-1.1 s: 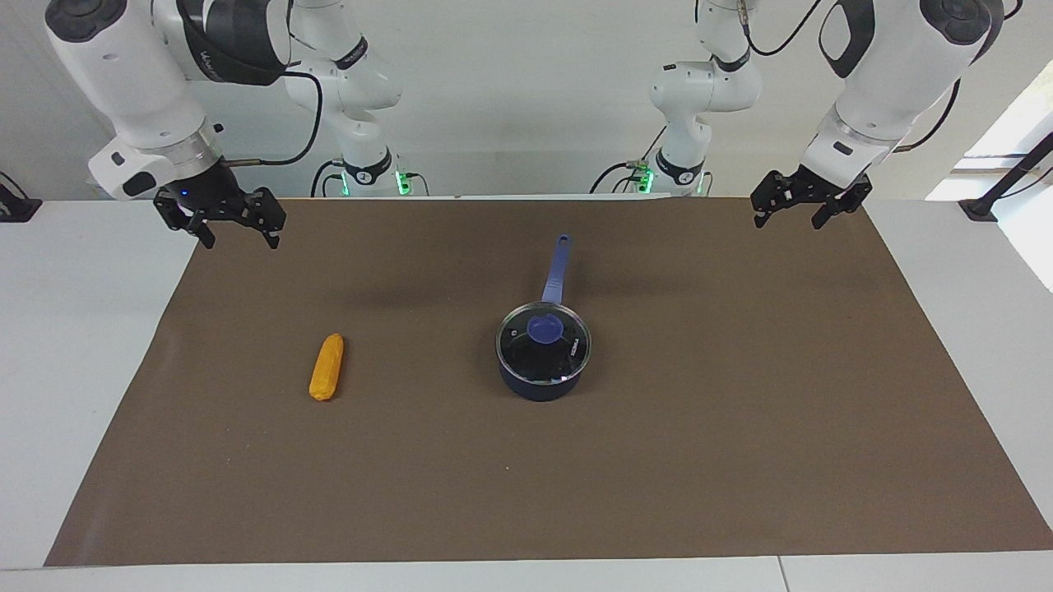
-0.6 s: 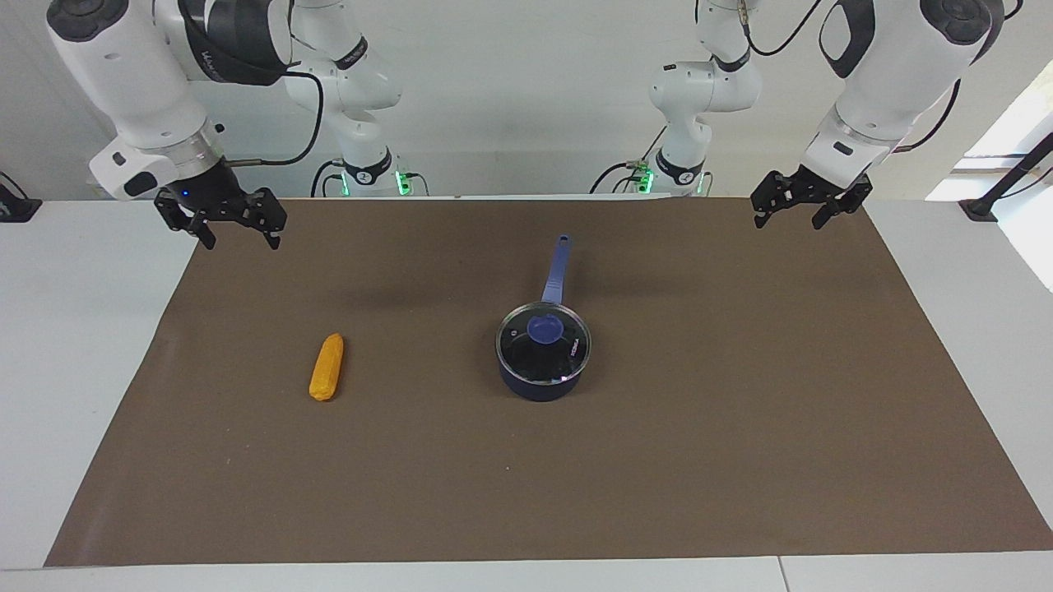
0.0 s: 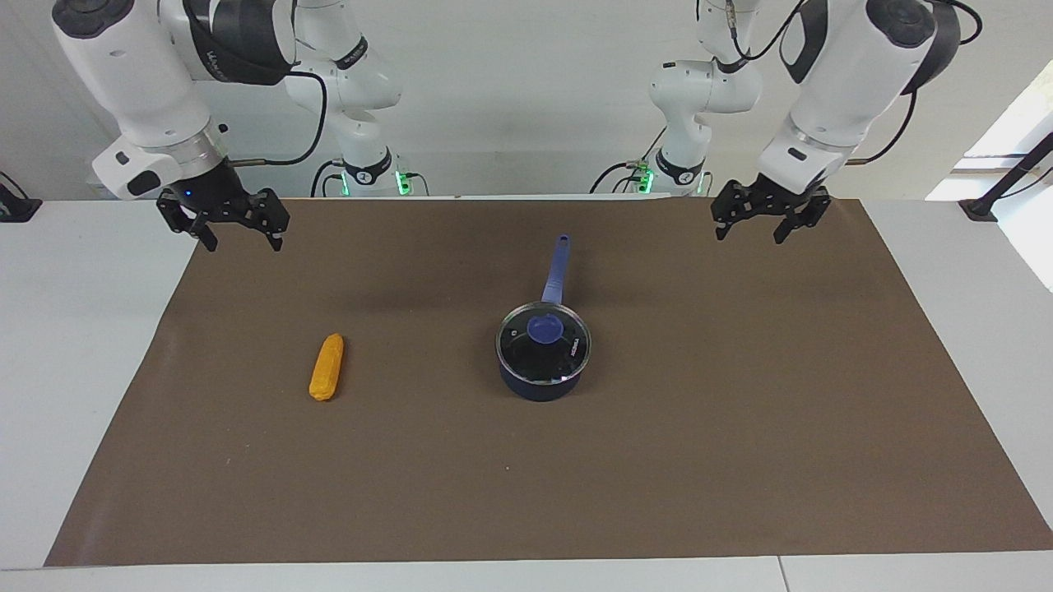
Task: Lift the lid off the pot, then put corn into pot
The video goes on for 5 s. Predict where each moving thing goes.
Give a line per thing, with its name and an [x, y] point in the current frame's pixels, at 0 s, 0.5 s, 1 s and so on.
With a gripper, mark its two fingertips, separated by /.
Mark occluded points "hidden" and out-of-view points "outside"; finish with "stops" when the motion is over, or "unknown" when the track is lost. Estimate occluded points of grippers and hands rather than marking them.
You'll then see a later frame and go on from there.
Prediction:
yellow corn cob: [327, 367] [327, 367] [327, 367] [327, 367] [327, 367] [327, 367] [330, 357] [333, 334] [356, 324] [404, 320] [506, 323]
glass lid with blue knob: [543, 340] [543, 340] [543, 340] [543, 340] [543, 340] [543, 340] [543, 340] [543, 340] [561, 338] [624, 330] [745, 343]
robot's left gripper: [722, 236]/[776, 239] [592, 299]/[645, 298] [541, 330]/[592, 327] [524, 330]/[574, 327] [525, 339]/[575, 335] [521, 338]/[570, 334] [523, 338]/[567, 334] [527, 339]/[561, 336] [528, 335]/[563, 332] [587, 313]/[623, 308] [749, 340]/[785, 336]
robot's right gripper: [215, 246]/[275, 246] [224, 273]/[284, 272] [269, 332]/[320, 332] [304, 359]/[350, 360] [305, 361]/[349, 362] [318, 364]/[342, 365] [326, 356]/[346, 356] [324, 322]/[345, 321] [342, 316]/[363, 315] [373, 313]/[394, 312] [509, 314]/[530, 314]

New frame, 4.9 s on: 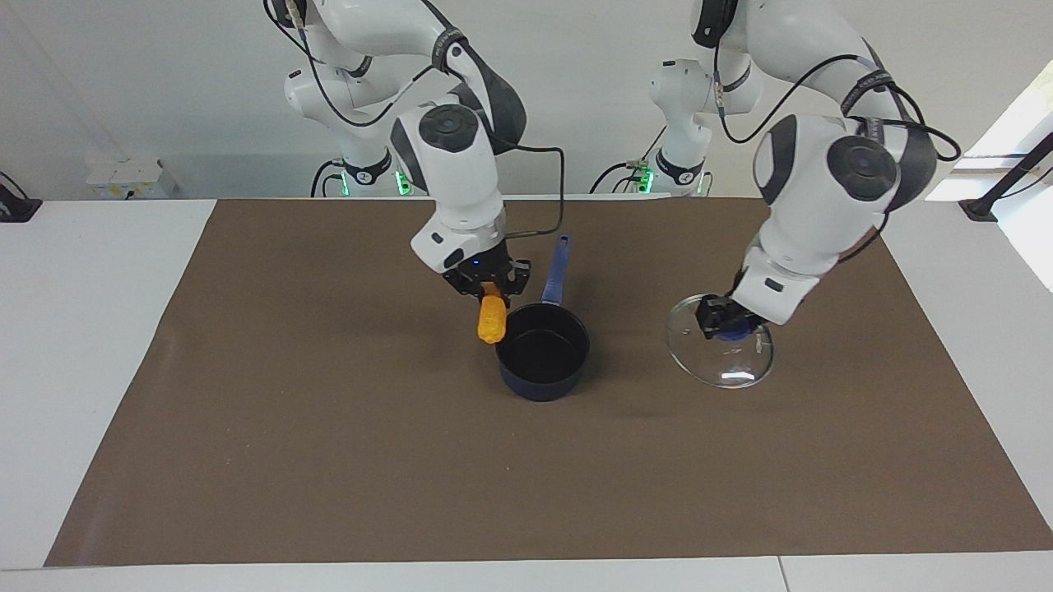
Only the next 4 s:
yellow corn cob: [492, 312] [541, 349] [536, 352] stops
glass lid with blue knob: [721, 340] [805, 350] [803, 354] [795, 359] stops
robot's left gripper: [706, 334]/[742, 329] [799, 344]/[832, 342] [798, 349]/[829, 346] [791, 354]/[821, 351] [796, 360]/[840, 356] [783, 332]/[831, 331] [773, 261]/[825, 262] [767, 240]/[820, 241] [768, 235]/[822, 235]
robot's right gripper: [480, 305]/[501, 306] [530, 344]/[549, 343] [526, 347]/[546, 347] [490, 333]/[539, 336] [350, 277]/[408, 280] [269, 227]/[331, 231] [262, 239]/[323, 242] [242, 244]/[303, 245] [244, 239]/[304, 239]

